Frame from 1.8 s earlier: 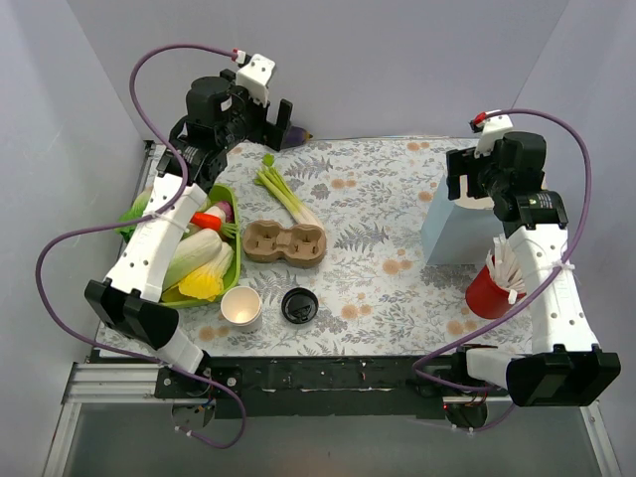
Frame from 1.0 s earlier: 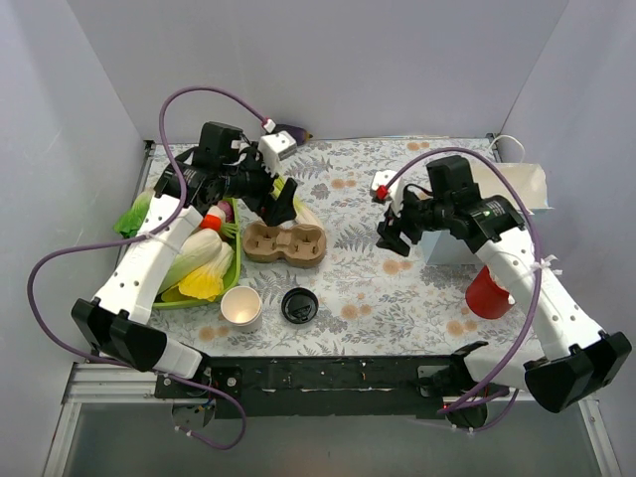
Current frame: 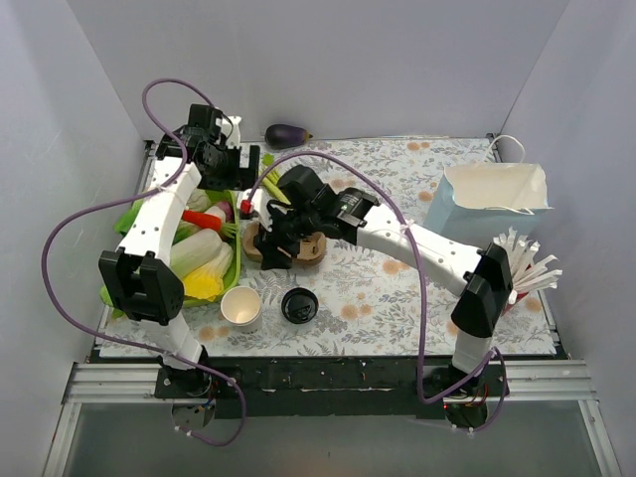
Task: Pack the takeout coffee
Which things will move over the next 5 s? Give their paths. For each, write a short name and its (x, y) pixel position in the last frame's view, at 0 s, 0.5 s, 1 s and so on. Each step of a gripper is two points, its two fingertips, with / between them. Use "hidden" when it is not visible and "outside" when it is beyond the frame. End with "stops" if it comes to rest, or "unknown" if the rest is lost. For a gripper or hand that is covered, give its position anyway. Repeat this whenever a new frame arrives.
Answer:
white paper cup: (242, 309) (242, 309) (242, 309) (242, 309) (242, 309) (241, 309) (241, 308) (240, 297) (267, 304) (277, 296) (277, 288)
robot's left gripper: (223, 190)/(258, 191) (213, 177)/(248, 176) (208, 181)/(244, 179) (206, 182)/(242, 180) (206, 184)/(243, 182) (207, 184)/(243, 183) (207, 184)/(244, 183) (208, 191)/(244, 190) (210, 208)/(244, 205) (236, 246)/(259, 246) (241, 253)/(259, 259)
robot's right gripper: (261, 267)/(263, 248) (245, 289)/(247, 274) (245, 291)/(247, 282) (241, 285)/(241, 283) (242, 288)/(243, 285) (241, 289)/(241, 287) (241, 288)/(241, 288) (238, 276)/(238, 276) (263, 279)/(263, 279) (281, 277)/(281, 277) (281, 263)/(281, 263)

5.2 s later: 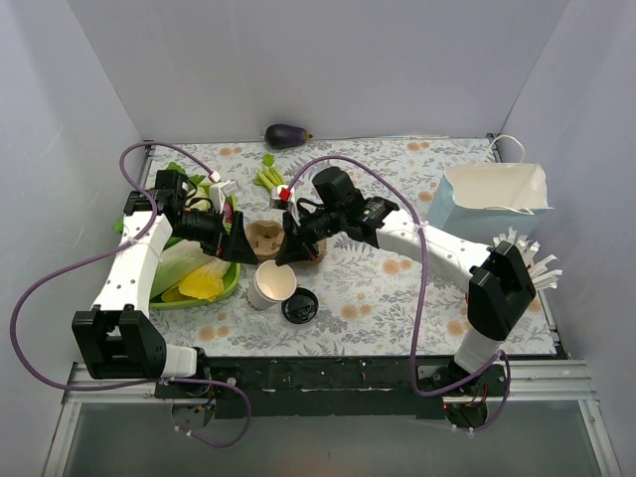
black cup lid: (299, 305) (299, 305) (299, 305) (299, 305) (299, 305) (302, 305) (305, 306) (309, 306) stops
robot's left gripper: (241, 255)/(259, 261) (236, 256)/(256, 263) (227, 260)/(251, 266) (226, 265)/(250, 270) (227, 257)/(251, 261) (228, 267)/(251, 270) (223, 275)/(247, 280) (217, 271)/(244, 276) stops
robot's right gripper: (276, 260)/(276, 260) (271, 256)/(271, 256) (269, 260)/(269, 260) (266, 261)/(266, 261) (265, 261)/(265, 261) (263, 261)/(263, 261) (262, 262)/(262, 262) (265, 272)/(265, 267) (278, 272)/(274, 260) (288, 303)/(279, 291) (281, 300)/(280, 298)

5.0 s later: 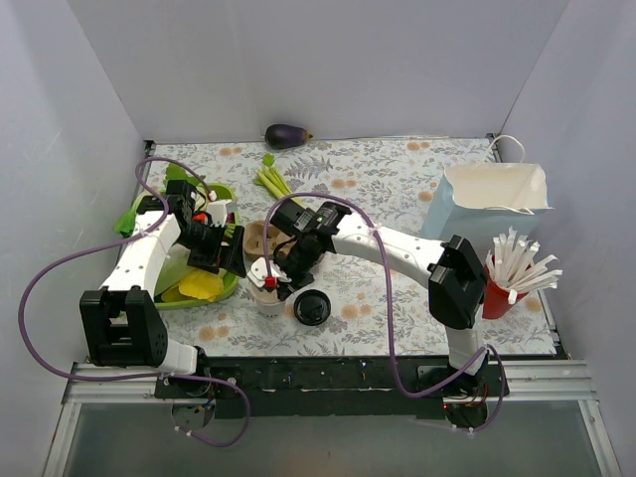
white paper cup: (268, 294) (266, 282) (268, 272) (266, 268) (264, 265) (263, 262) (265, 258) (265, 254) (264, 249) (266, 250) (270, 254)
robot's left gripper: (219, 272)/(246, 275) (219, 269)/(246, 272) (223, 260)/(250, 263) (230, 258)/(255, 257) (232, 260)/(257, 258) (234, 260)/(259, 257) (232, 260)/(258, 255) (225, 262)/(253, 260) (224, 248)/(253, 242) (232, 254)/(258, 244) (225, 259)/(254, 248)
robot's right gripper: (281, 299)/(280, 298) (268, 287)/(268, 287) (265, 266)/(265, 266) (260, 260)/(260, 260) (260, 253)/(260, 253) (258, 250)/(258, 250) (259, 249)/(259, 249) (259, 247)/(259, 247) (260, 241)/(260, 241) stops

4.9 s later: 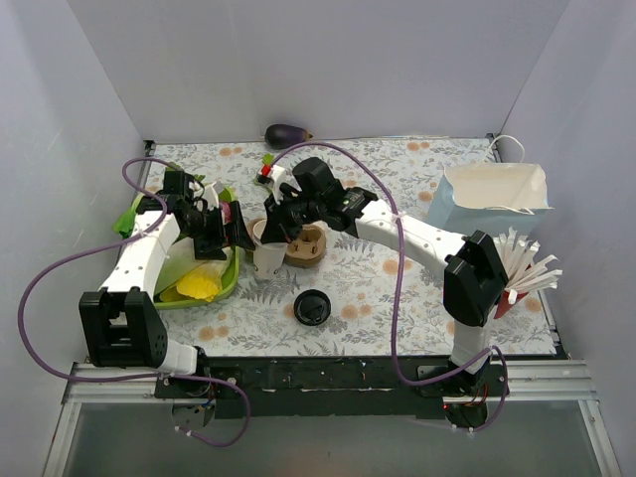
white paper cup: (269, 250) (270, 264) (272, 279) (272, 287) (272, 287) (272, 287) (272, 287) (272, 286) (272, 286) (272, 284) (275, 266)
robot's left gripper: (227, 258)/(255, 247) (216, 256)/(247, 247) (210, 249)/(242, 242) (210, 246)/(242, 240) (210, 248)/(242, 241) (210, 248)/(242, 241) (210, 249)/(242, 242) (210, 249)/(242, 243) (211, 250)/(243, 243) (211, 250)/(243, 243) (212, 236)/(243, 227)
robot's right gripper: (262, 239)/(262, 239) (265, 246)/(265, 246) (274, 288)/(273, 284) (272, 288)/(267, 275) (284, 300)/(276, 287) (284, 299)/(278, 291) (282, 297)/(278, 292) (280, 296)/(277, 290) (281, 297)/(278, 293) (277, 293)/(277, 293) (274, 249)/(274, 249)

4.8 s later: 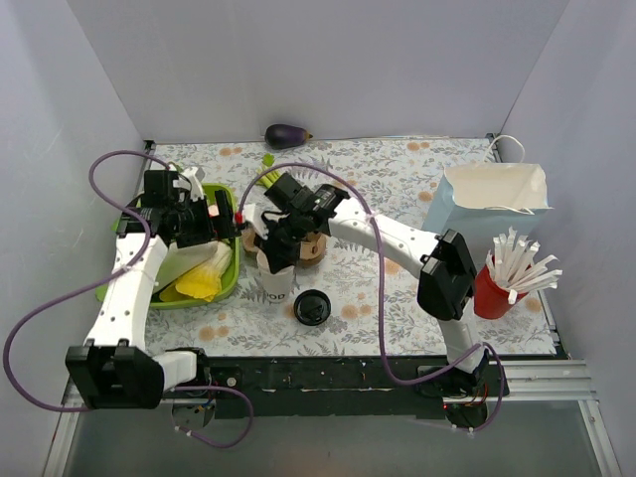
white paper cup: (277, 274) (270, 251) (267, 246) (267, 245) (267, 246) (268, 248) (269, 250) (270, 251) (270, 252) (270, 253) (274, 259)
robot's left gripper: (208, 240)/(240, 232) (227, 252)/(254, 239) (237, 253)/(261, 236) (238, 255)/(261, 237) (233, 270)/(258, 252) (249, 260)/(266, 243) (246, 252)/(259, 239) (247, 249)/(260, 235) (240, 261)/(257, 245) (228, 256)/(250, 245) (245, 228)/(255, 245)
robot's right gripper: (272, 269)/(272, 269) (268, 233)/(268, 233) (265, 232)/(265, 232) (264, 232)/(264, 232) (264, 232)/(264, 232) (267, 232)/(267, 232) (268, 236)/(268, 236) (268, 236)/(268, 236) (265, 240)/(265, 240) (259, 239)/(259, 239) (266, 251)/(266, 251)

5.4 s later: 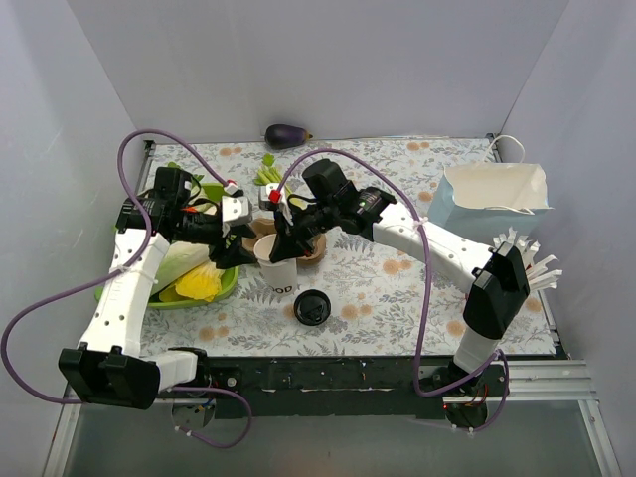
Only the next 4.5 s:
white paper cup: (278, 264) (277, 264) (276, 261) (275, 260) (271, 256) (272, 257) (273, 258) (272, 258) (267, 256) (261, 252)
robot's left gripper: (256, 237)/(258, 259) (265, 246)/(264, 263) (268, 255)/(268, 263) (269, 262)/(269, 264) (264, 247)/(265, 248) (265, 245)/(266, 245) (265, 245)/(267, 245) (266, 245)/(267, 246) (264, 248)/(266, 248) (259, 252)/(261, 252)
robot's right gripper: (270, 258)/(270, 258) (270, 259)/(270, 259) (267, 255)/(267, 255) (270, 254)/(270, 243) (281, 252)/(294, 234) (272, 247)/(286, 233) (271, 246)/(283, 235) (270, 243)/(282, 234) (265, 249)/(279, 238) (268, 262)/(284, 249)

